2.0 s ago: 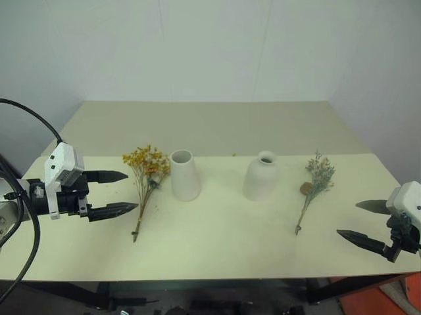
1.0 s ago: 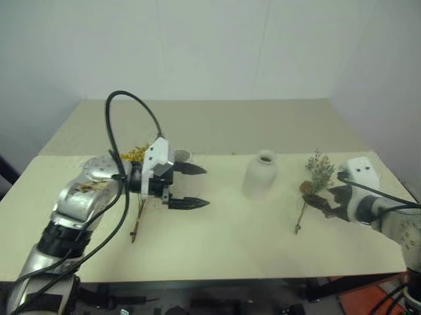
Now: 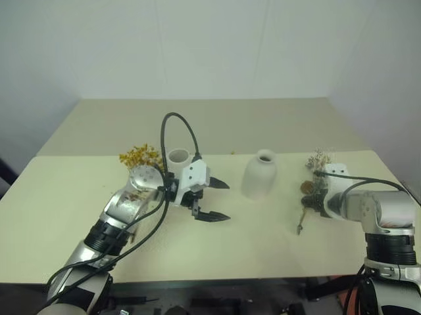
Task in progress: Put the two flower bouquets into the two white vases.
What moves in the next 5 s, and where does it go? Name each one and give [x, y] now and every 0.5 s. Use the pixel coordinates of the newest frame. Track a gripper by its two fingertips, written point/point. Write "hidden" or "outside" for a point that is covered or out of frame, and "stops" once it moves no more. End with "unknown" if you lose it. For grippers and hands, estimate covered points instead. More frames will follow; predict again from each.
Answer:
green bouquet with pine cone: [314, 184] [319, 173] [348, 62] [327, 63] [315, 69] [308, 79] [289, 96] [260, 108] [246, 121] [258, 129] [254, 130]
left gripper: [230, 188]/[231, 218] [224, 184]/[227, 214] [214, 173]/[218, 202] [212, 167]/[218, 194] [211, 167]/[218, 194] [210, 169]/[216, 196] [209, 169]/[216, 197] [209, 169]/[216, 196] [208, 169]/[215, 196] [206, 168]/[214, 196] [153, 184]/[168, 202]
right gripper: [310, 199]/[302, 201] [316, 189]/[311, 190] [320, 99]/[314, 98] [294, 99]/[289, 97] [284, 103]/[279, 102] [278, 113]/[274, 113] [276, 125]/[267, 126] [281, 132]/[258, 135] [296, 140]/[264, 144] [321, 145]/[287, 151] [284, 183]/[266, 212]

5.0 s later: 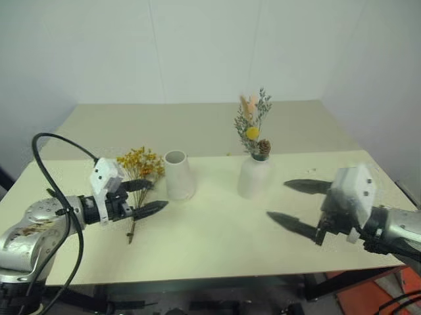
green bouquet with pine cone: [254, 130] [266, 130] stops
yellow flower bouquet: [140, 181] [147, 178] [145, 178] [142, 169] [123, 127] [105, 84] [125, 58] [158, 54] [180, 57] [193, 83] [190, 96]
left gripper: [153, 184]/[168, 202] [126, 191]/[145, 190] [136, 197]/[152, 199] [141, 188]/[150, 189] [127, 153]/[134, 154] [112, 117]/[118, 119] [135, 94]/[140, 96] [167, 91]/[170, 93] [185, 96]/[189, 99] [192, 122]/[195, 125] [183, 130]/[188, 134]
right gripper: [284, 183]/[266, 212] [247, 195]/[238, 227] [247, 196]/[238, 227] [249, 195]/[238, 225] [249, 194]/[237, 223] [248, 193]/[236, 222] [247, 186]/[232, 213] [247, 180]/[229, 204] [247, 177]/[227, 200] [247, 179]/[227, 201] [248, 181]/[229, 204]

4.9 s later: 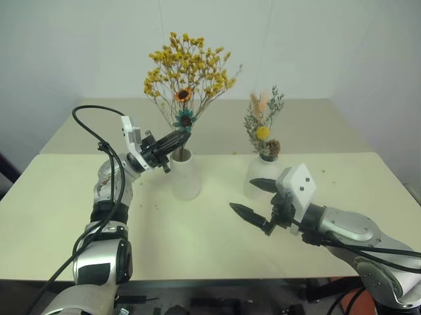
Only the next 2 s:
yellow flower bouquet: [188, 93] [197, 110] [206, 127] stops
left gripper: [187, 129]/[191, 133] [164, 132]/[175, 141] [141, 135]/[159, 149] [134, 171]/[148, 193] [137, 179]/[148, 205]
right gripper: [249, 181]/[229, 203] [248, 182]/[228, 204] [247, 182]/[228, 205] [259, 179]/[239, 203] [292, 185]/[271, 208]

